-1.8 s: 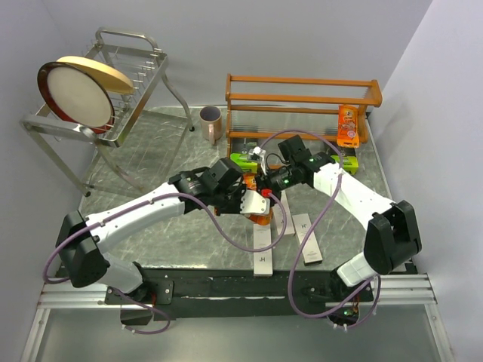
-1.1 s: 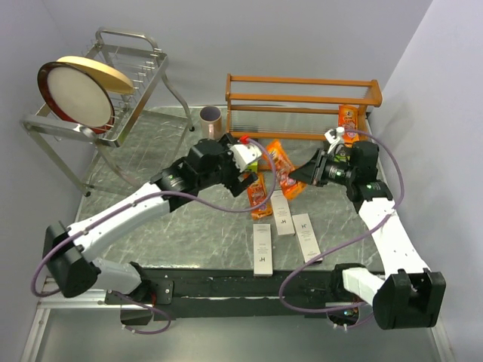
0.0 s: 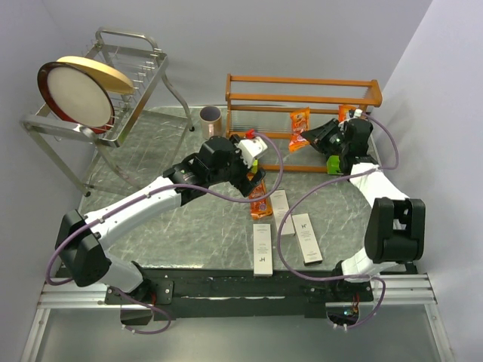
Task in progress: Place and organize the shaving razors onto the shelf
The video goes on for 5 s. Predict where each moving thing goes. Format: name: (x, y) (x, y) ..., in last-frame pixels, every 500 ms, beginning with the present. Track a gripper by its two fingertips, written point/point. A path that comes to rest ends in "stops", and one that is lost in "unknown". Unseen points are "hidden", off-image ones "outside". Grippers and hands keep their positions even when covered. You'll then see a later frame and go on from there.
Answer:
robot's left gripper: (244, 159)/(261, 181) (252, 164)/(267, 187) (254, 165)/(269, 188) (254, 165)/(269, 188) (254, 165)/(269, 188) (253, 163)/(269, 186) (264, 145)/(264, 145) (278, 143)/(278, 143) (288, 146)/(288, 146) (285, 152)/(288, 156) (246, 180)/(263, 189)
robot's right gripper: (303, 134)/(304, 135) (302, 131)/(304, 133) (303, 130)/(304, 132) (298, 129)/(299, 131) (294, 122)/(302, 135) (299, 120)/(311, 132) (314, 137)/(314, 137) (323, 160)/(323, 160) (327, 161)/(327, 161) (328, 162)/(328, 162) (317, 180)/(322, 182)

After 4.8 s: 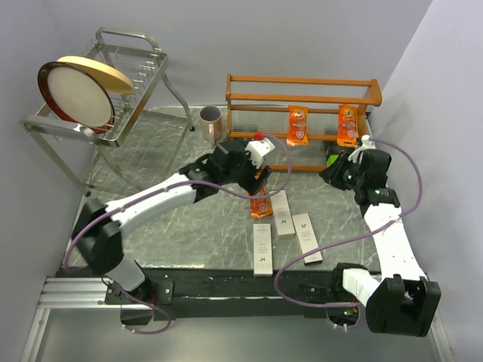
orange razor pack: (257, 196) (259, 196) (261, 196) (251, 199) (241, 173) (241, 166) (244, 158) (241, 148) (239, 138) (239, 136) (241, 134)
robot's left gripper: (252, 167)/(266, 183) (239, 193)/(256, 195) (251, 194)/(259, 192) (243, 199)/(243, 199) (230, 171)/(230, 171) (233, 160)/(233, 160) (238, 155)/(238, 155) (235, 146)/(235, 146) (217, 137)/(223, 136) (211, 141)/(214, 142) (221, 155)/(230, 150)
robot's right gripper: (321, 173)/(325, 174) (317, 181)/(323, 183) (316, 183)/(322, 185) (295, 189)/(303, 190) (262, 186)/(272, 189) (256, 183)/(264, 185) (251, 173)/(259, 176) (245, 166)/(247, 167) (238, 144)/(239, 145) stops

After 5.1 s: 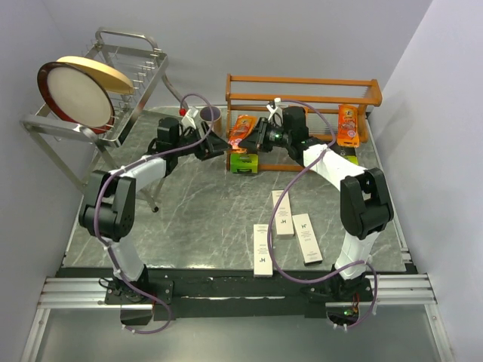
orange razor pack: (241, 134) (241, 134) (241, 128) (241, 123) stops
white razor box: (283, 213) (283, 213) (283, 213) (283, 213) (283, 213) (283, 213) (283, 213) (283, 213) (288, 198) (302, 156) (316, 113)
robot's left gripper: (224, 152)/(232, 147) (233, 141)/(233, 140) (234, 134)/(234, 134) (236, 129)/(236, 129) (230, 134)/(234, 131) (222, 141)/(235, 129) (205, 183)/(221, 176) (195, 198)/(213, 192) (177, 192)/(194, 183) (178, 192)/(194, 182) (188, 188)/(204, 178)
robot's right gripper: (239, 145)/(240, 146) (239, 146)/(240, 146) (240, 141)/(249, 143) (244, 133)/(254, 135) (244, 131)/(254, 132) (245, 130)/(255, 131) (273, 169)/(293, 165) (280, 207)/(302, 204) (275, 212)/(296, 209) (273, 208)/(287, 203) (278, 149)/(294, 142)

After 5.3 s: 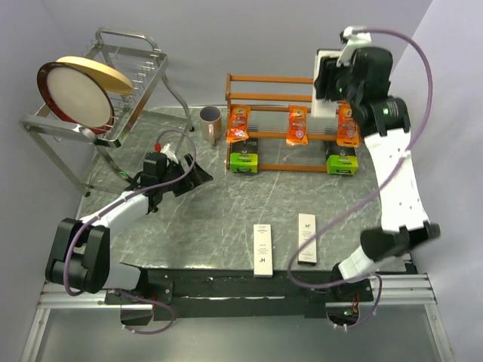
white razor box: (326, 84) (341, 80) (347, 80) (351, 82) (357, 83) (359, 84) (363, 85) stops
robot's left gripper: (195, 186)/(211, 177) (195, 188)/(212, 180) (195, 190)/(212, 182) (196, 191)/(212, 183) (197, 191)/(214, 182) (200, 190)/(216, 181) (200, 189)/(216, 181) (203, 187)/(219, 179) (207, 182)/(224, 177) (179, 182)/(198, 173) (175, 192)/(193, 180)
robot's right gripper: (315, 83)/(334, 81) (341, 77)/(360, 76) (340, 79)/(357, 79) (341, 81)/(360, 81) (348, 81)/(370, 80) (349, 82)/(368, 79) (354, 83)/(375, 79) (355, 59)/(386, 57) (285, 141)/(311, 128) (246, 230)/(267, 220) (243, 244)/(266, 242)

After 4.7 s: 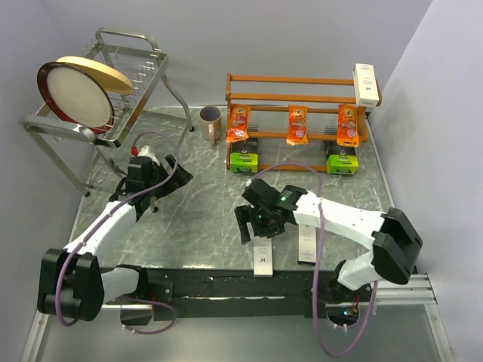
white razor box: (263, 250) (263, 250) (262, 250) (260, 247) (261, 226) (267, 118) (304, 79) (308, 73) (308, 74) (306, 77) (306, 79)
robot's left gripper: (172, 186)/(191, 176) (176, 192)/(194, 180) (179, 194)/(195, 182) (180, 196)/(196, 183) (181, 195)/(196, 181) (185, 179)/(200, 166) (184, 178)/(200, 165) (186, 181)/(201, 168) (187, 181)/(202, 167) stops
robot's right gripper: (243, 242)/(266, 237) (247, 246)/(270, 245) (252, 244)/(273, 242) (252, 247)/(270, 244) (251, 231)/(266, 225) (262, 108)/(281, 103) (303, 69)/(322, 67) (305, 67)/(323, 66) (299, 74)/(315, 73) (297, 75)/(314, 76) (298, 76)/(314, 77)

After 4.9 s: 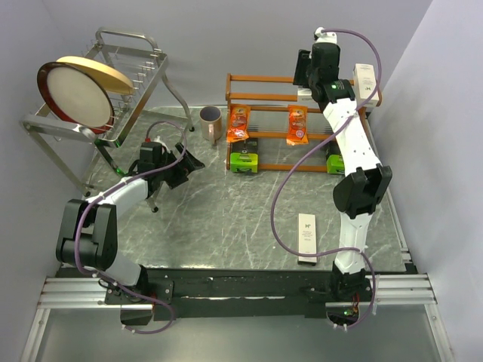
robot's left gripper: (188, 178)/(203, 165) (188, 178)/(203, 164) (188, 177)/(203, 164) (188, 177)/(203, 164) (193, 180)/(210, 169) (201, 184)/(220, 176) (199, 186)/(218, 181) (193, 187)/(212, 181) (192, 188)/(211, 182) (194, 185)/(212, 178) (194, 185)/(213, 178)
robot's right gripper: (298, 76)/(314, 77) (293, 84)/(315, 85) (291, 84)/(315, 84) (295, 78)/(319, 79) (320, 111)/(352, 110) (285, 204)/(302, 191) (317, 238)/(302, 215) (320, 242)/(301, 224) (309, 243)/(292, 224) (310, 247)/(293, 229) (297, 247)/(285, 235)

